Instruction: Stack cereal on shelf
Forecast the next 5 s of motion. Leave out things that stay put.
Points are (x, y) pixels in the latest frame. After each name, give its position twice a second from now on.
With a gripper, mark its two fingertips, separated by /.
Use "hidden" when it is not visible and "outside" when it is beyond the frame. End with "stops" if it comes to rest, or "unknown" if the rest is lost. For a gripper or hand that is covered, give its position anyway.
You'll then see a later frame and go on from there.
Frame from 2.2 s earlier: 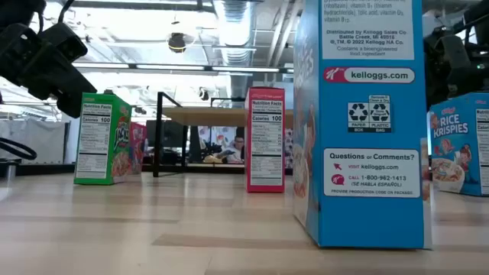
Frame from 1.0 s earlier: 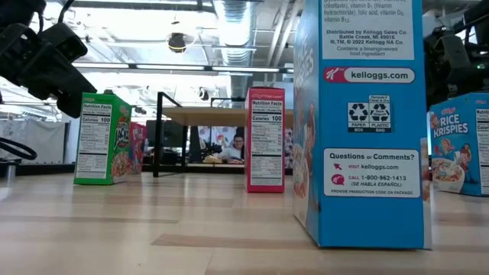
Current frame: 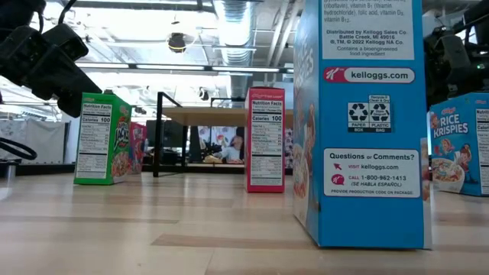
robot's left gripper: (114, 109)/(100, 95) (114, 109)/(100, 95) (114, 109)/(100, 95) (114, 109)/(100, 95) (111, 114)/(108, 89) (118, 101)/(118, 70) (120, 63)/(117, 29) (117, 36)/outside (116, 18)/outside (126, 10)/outside (125, 15)/outside

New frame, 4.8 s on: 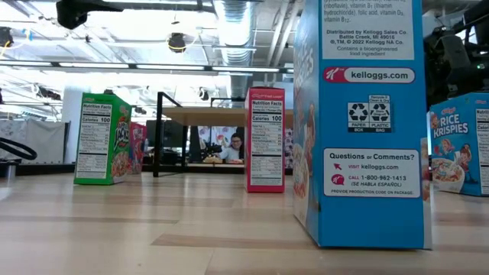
robot's left gripper: (126, 10)/outside (122, 27)/outside (126, 34)/outside (125, 42)/(136, 7) (114, 40)/(126, 2) (89, 39)/outside (73, 45)/(98, 7) (80, 72)/(108, 46) (89, 97)/(120, 80) (99, 106)/(131, 91) (99, 111)/(131, 99)

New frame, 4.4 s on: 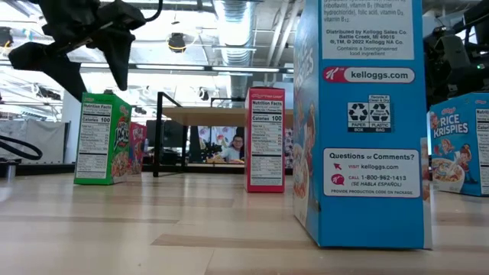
green Apple Jacks cereal box: (103, 138) (103, 139) (102, 139) (102, 139) (102, 138) (102, 138) (110, 122) (160, 57) (181, 32) (194, 38) (202, 63)
robot's left gripper: (95, 104)/(127, 89) (100, 110)/(132, 98) (96, 111)/(128, 101) (96, 111)/(128, 101) (103, 109)/(124, 102) (105, 109)/(123, 102) (115, 95)/(129, 85) (162, 27)/(170, 12) (178, 8)/(182, 4) (189, 10)/(193, 9) (204, 45)/(207, 43)

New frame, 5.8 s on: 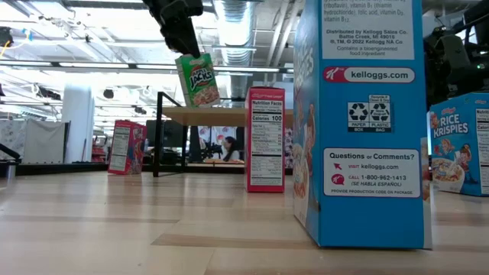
green Apple Jacks cereal box: (198, 81) (197, 81) (196, 82) (196, 82) (199, 85) (206, 88) stops
robot's left gripper: (198, 60)/(199, 56) (198, 60)/(199, 56) (195, 62)/(197, 59) (196, 62)/(198, 59) (197, 61)/(200, 57) (196, 62)/(200, 59) (204, 44)/(211, 36) (206, 60)/(214, 55) (199, 75)/(208, 72) (190, 80)/(200, 80) (184, 82)/(194, 82)

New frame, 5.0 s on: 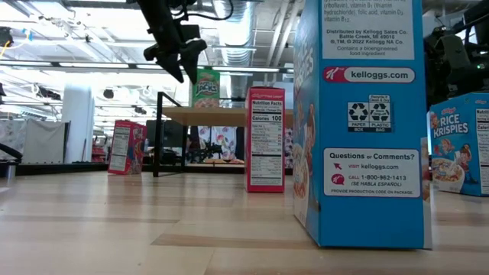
robot's left gripper: (184, 82)/(194, 82) (180, 82)/(190, 84) (185, 83)/(195, 83) (186, 92)/(198, 88) (194, 105)/(207, 103) (196, 103)/(206, 101) (198, 102)/(209, 100) (204, 111)/(215, 108) (208, 108)/(218, 105) (210, 86)/(220, 81) (198, 33)/(205, 21)

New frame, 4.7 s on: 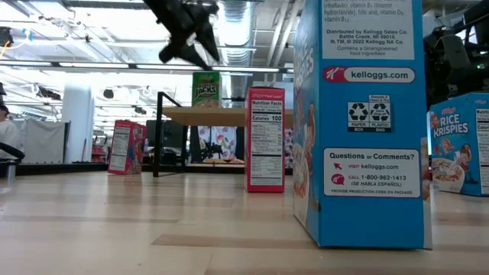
robot's left gripper: (209, 65)/(218, 57) (187, 16)/(192, 2) outside outside (170, 3)/outside (167, 6)/outside stops
robot's right gripper: (376, 99)/(373, 110) (375, 98)/(373, 109) (373, 70)/(370, 91) (379, 59)/(371, 82) (380, 42)/(371, 67) (383, 17)/(380, 44) outside/(387, 2) outside/(417, 8) (425, 30)/(453, 45) (449, 46)/(481, 56) (487, 48)/outside

